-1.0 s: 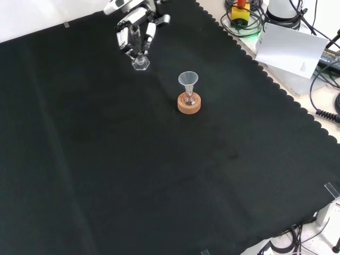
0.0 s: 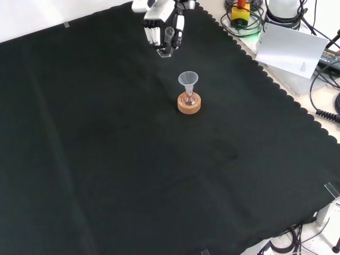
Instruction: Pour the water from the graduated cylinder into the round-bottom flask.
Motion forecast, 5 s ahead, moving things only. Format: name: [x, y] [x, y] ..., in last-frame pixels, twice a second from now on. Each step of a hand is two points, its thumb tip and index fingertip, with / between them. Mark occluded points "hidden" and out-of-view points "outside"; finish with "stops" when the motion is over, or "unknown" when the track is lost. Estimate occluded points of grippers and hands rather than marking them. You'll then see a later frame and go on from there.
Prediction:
clear graduated cylinder: [167, 42] [171, 46] [174, 49] [178, 50] [180, 51] [180, 52] stops
white five-fingered robot hand: [176, 46]/[163, 48] [181, 50]/[168, 54] [185, 53]/[173, 59] [188, 53]/[176, 62] stops

